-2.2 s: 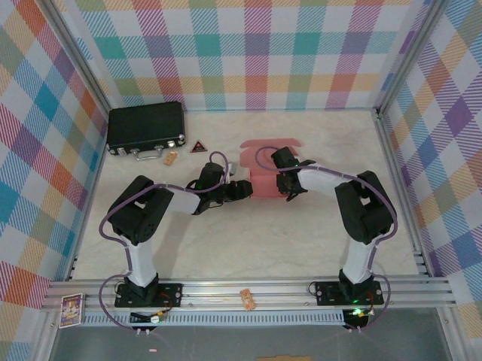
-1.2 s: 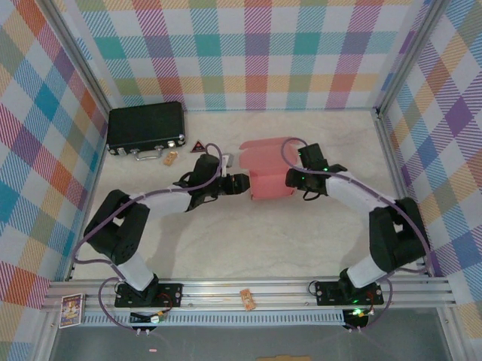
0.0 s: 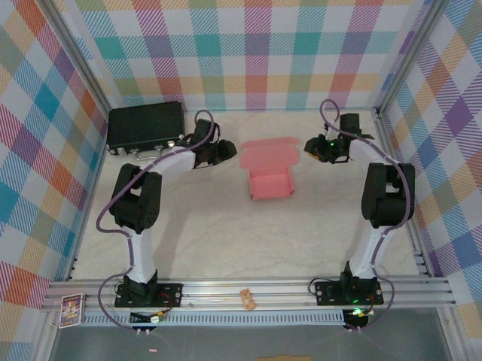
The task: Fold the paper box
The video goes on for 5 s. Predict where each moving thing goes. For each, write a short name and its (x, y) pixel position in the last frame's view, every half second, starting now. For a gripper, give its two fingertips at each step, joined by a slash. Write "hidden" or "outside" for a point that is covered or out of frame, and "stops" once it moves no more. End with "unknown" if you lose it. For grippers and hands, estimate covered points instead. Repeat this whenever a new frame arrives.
robot's left gripper: (228, 155)/(234, 152) (234, 158)/(238, 156) (203, 150)/(219, 148) (220, 156)/(237, 163) (232, 159)/(244, 165) (237, 161)/(245, 165) (233, 160)/(241, 164) (237, 160)/(239, 161) (239, 155)/(240, 155) (241, 154)/(242, 154) (244, 157)/(245, 157)
robot's right gripper: (304, 150)/(308, 154) (297, 161)/(303, 165) (305, 150)/(314, 149) (294, 155)/(300, 148) (283, 162)/(288, 155) (284, 159)/(285, 157) (284, 156)/(285, 156) (284, 156)/(285, 156) (285, 154)/(285, 153) (283, 156)/(283, 156) (284, 162)/(285, 162)

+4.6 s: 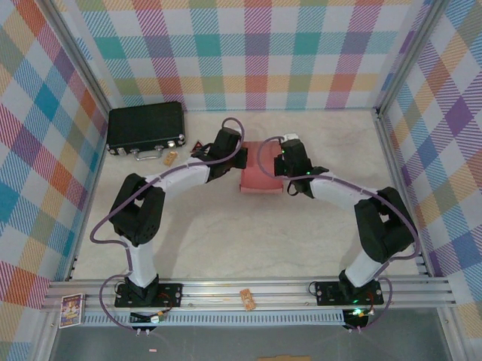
pink paper box: (262, 167) (264, 170) (263, 173) (263, 176) (265, 182) (268, 187) (270, 190) (271, 190) (272, 189) stops
robot's left gripper: (241, 154)/(242, 154) (244, 157)/(245, 157) (244, 159)/(244, 159) (244, 162)/(245, 162) (246, 168)/(246, 168) (248, 173)/(248, 173) (250, 177)/(251, 177) (250, 177)/(253, 177) (252, 174)/(255, 175) (252, 171)/(255, 172) (254, 169)/(255, 170)
robot's right gripper: (282, 158)/(283, 158) (285, 162)/(285, 162) (284, 164)/(284, 164) (284, 167)/(285, 167) (287, 173)/(287, 173) (289, 177)/(289, 177) (291, 181)/(291, 181) stops

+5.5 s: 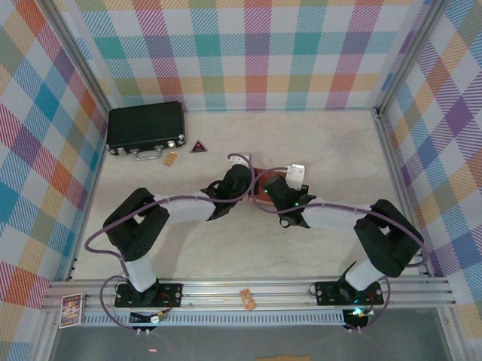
robot's left gripper: (253, 173)/(254, 173) (252, 176)/(255, 177) (251, 183)/(255, 184) (249, 183)/(256, 185) (239, 190)/(251, 195) (223, 168)/(240, 174) (233, 142)/(250, 143) (243, 165)/(258, 165) (247, 175)/(260, 176) (245, 191)/(257, 192) (248, 192)/(257, 192)
robot's right gripper: (293, 183)/(294, 183) (292, 185)/(295, 186) (290, 188)/(296, 189) (291, 193)/(304, 194) (296, 199)/(313, 201) (311, 195)/(328, 198) (306, 163)/(322, 167) (293, 173)/(306, 177) (293, 188)/(304, 191) (291, 197)/(300, 200) (288, 191)/(294, 193)

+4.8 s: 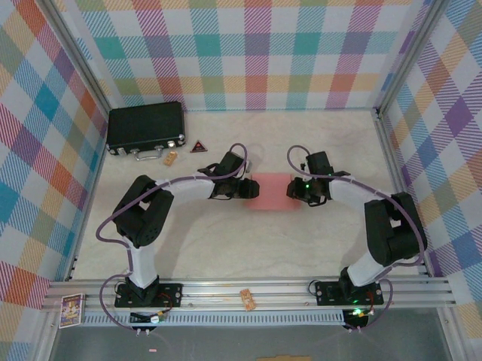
robot's left gripper: (247, 192)/(257, 192) (248, 192)/(256, 192) (242, 187)/(253, 187) (243, 189)/(252, 188) (243, 195)/(252, 194) (233, 165)/(250, 166) (242, 172)/(257, 175) (244, 185)/(253, 186) (245, 186)/(253, 186) stops
robot's right gripper: (289, 194)/(296, 196) (287, 189)/(292, 190) (289, 189)/(297, 190) (287, 188)/(292, 189) (282, 177)/(289, 178) (298, 172)/(309, 176) (288, 204)/(298, 212) (278, 195)/(284, 202) (273, 191)/(278, 196) stops

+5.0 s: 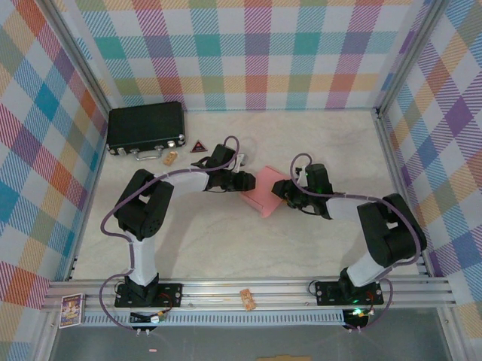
robot's left gripper: (248, 186)/(255, 186) (253, 186)/(261, 185) (255, 185)/(263, 184) (255, 187)/(263, 186) (256, 188)/(264, 187) (245, 183)/(257, 184) (232, 191)/(246, 192) (244, 183)/(259, 185) (248, 185)/(261, 186) stops
robot's right gripper: (271, 190)/(276, 195) (271, 181)/(278, 186) (274, 184)/(283, 189) (279, 201)/(285, 205) (280, 201)/(288, 206) (293, 201)/(304, 206) (298, 184)/(309, 189) (288, 201)/(295, 207) (284, 194)/(289, 199) (284, 190)/(290, 195) (285, 198)/(289, 203)

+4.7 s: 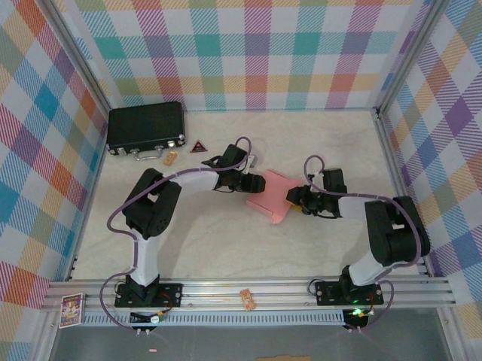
robot's left gripper: (250, 187)/(263, 188) (250, 186)/(263, 188) (237, 178)/(257, 184) (232, 180)/(249, 194) (234, 199)/(249, 211) (244, 189)/(259, 204) (246, 196)/(258, 213) (247, 198)/(258, 213) (247, 200)/(259, 213) (245, 195)/(257, 205) (245, 194)/(257, 205)
robot's right gripper: (285, 198)/(290, 203) (285, 197)/(288, 201) (285, 197)/(288, 200) (294, 190)/(304, 195) (292, 159)/(303, 161) (284, 167)/(293, 171) (282, 171)/(290, 175) (283, 175)/(291, 179) (279, 167)/(285, 171) (274, 166)/(280, 170) (279, 178)/(285, 181)

